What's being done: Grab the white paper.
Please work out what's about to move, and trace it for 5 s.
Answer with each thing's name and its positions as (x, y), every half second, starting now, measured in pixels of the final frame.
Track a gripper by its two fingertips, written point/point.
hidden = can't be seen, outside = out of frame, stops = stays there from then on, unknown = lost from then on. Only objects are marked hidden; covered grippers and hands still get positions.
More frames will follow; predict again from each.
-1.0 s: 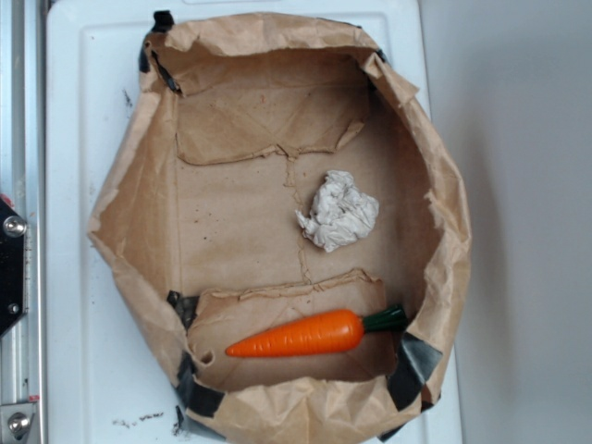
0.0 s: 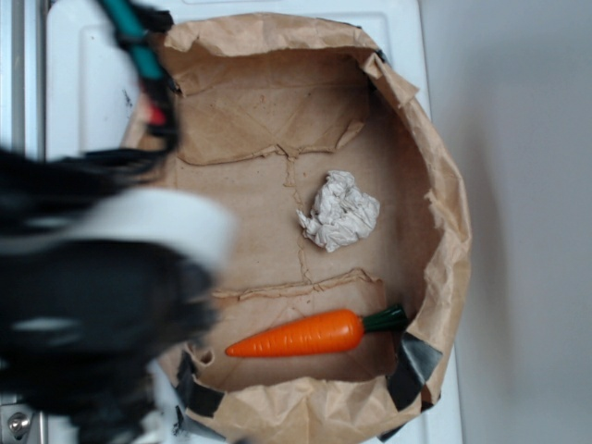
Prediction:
crumpled white paper: (339, 211) hidden hidden hidden (339, 211) (339, 211) (389, 228) (380, 242) stops
robot's right gripper: (139, 259)/(148, 399) (308, 212)/(325, 316) (333, 196)/(353, 295) (335, 194)/(354, 293) (338, 122)/(356, 212) (334, 144)/(347, 229) (330, 191)/(340, 271) (314, 208)/(321, 293) (336, 205)/(350, 294) (378, 206)/(398, 293) (377, 211)/(396, 293)

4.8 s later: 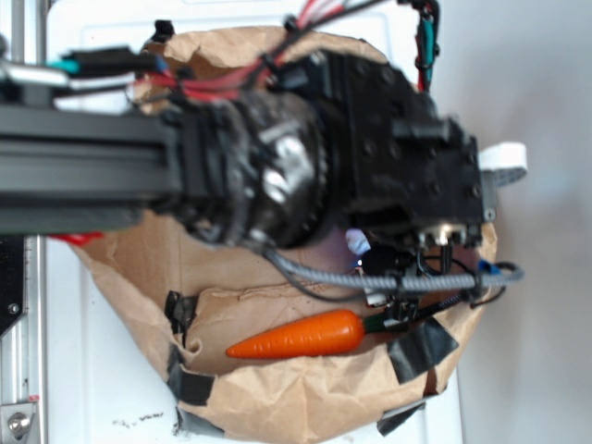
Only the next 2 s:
crumpled white paper: (380, 242) hidden hidden (386, 239) (370, 205)
orange toy carrot: (314, 334) (314, 331) (309, 315) (308, 350) (306, 372)
robot's right gripper: (380, 209)/(400, 293) (373, 207)/(389, 286) (375, 220)/(387, 274) (369, 218)/(378, 262) (333, 180)/(343, 229)

